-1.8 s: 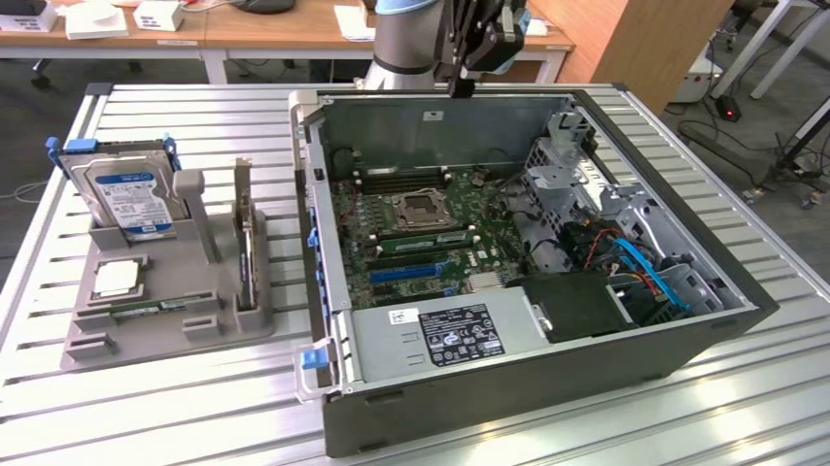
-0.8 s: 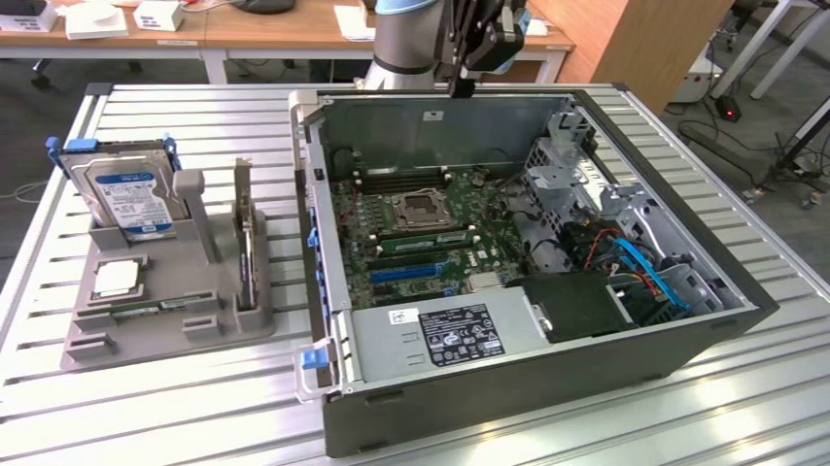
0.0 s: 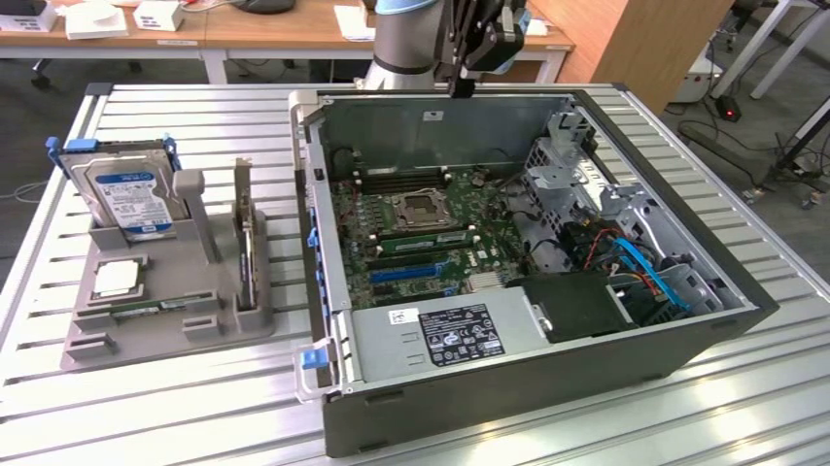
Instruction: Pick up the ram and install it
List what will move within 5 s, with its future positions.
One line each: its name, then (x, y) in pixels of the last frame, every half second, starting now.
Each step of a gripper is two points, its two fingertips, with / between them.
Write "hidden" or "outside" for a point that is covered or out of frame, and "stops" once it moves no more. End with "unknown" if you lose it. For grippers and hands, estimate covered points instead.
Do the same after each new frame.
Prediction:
gripper: (457, 94)/(457, 94) (457, 96)/(457, 96) (455, 103)/(455, 103) (453, 111)/(453, 111) (452, 118)/(452, 118) (451, 125)/(451, 125) (449, 132)/(449, 132) (448, 138)/(448, 138) (446, 145)/(446, 145) (445, 151)/(445, 151) (443, 157)/(443, 157)

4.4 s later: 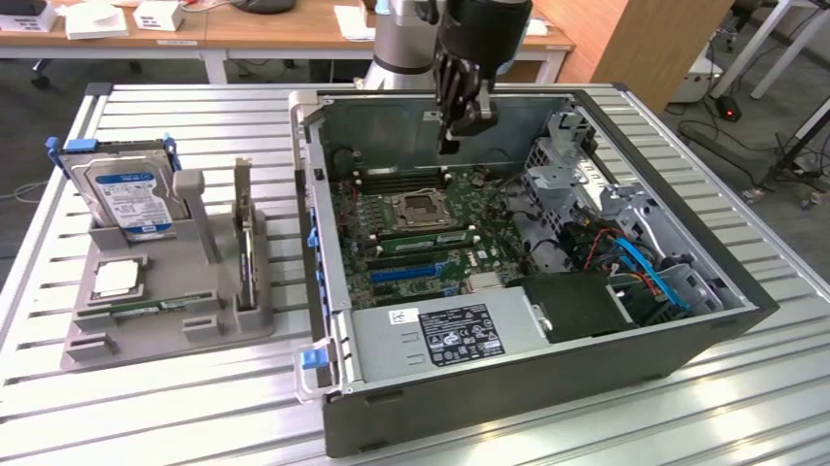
gripper: (445, 150)/(445, 150) (443, 156)/(443, 156) (442, 161)/(442, 161) stops

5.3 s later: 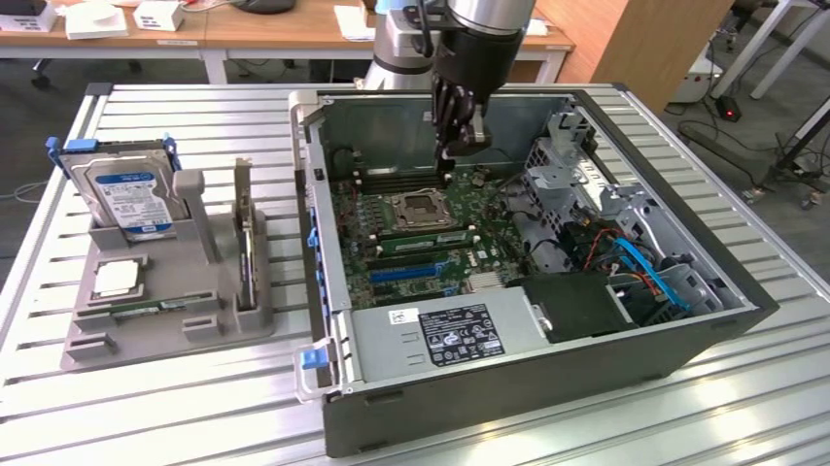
gripper: (441, 168)/(441, 168) (440, 171)/(440, 171) (439, 174)/(439, 174) (439, 175)/(439, 175) (439, 176)/(439, 176) (439, 176)/(439, 176) (438, 179)/(438, 179) stops

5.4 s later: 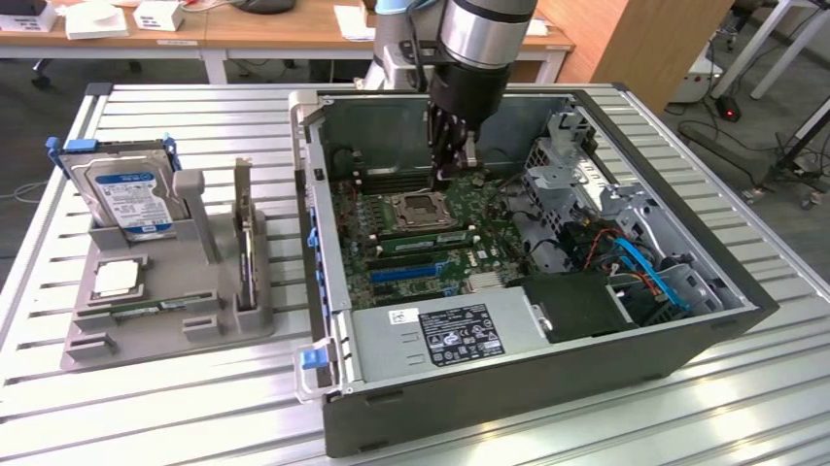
gripper: (437, 187)/(437, 187) (436, 188)/(436, 188) (436, 189)/(436, 189) (436, 189)/(436, 189) (436, 190)/(436, 190) (436, 191)/(436, 191) (435, 194)/(435, 194) (434, 197)/(434, 197) stops

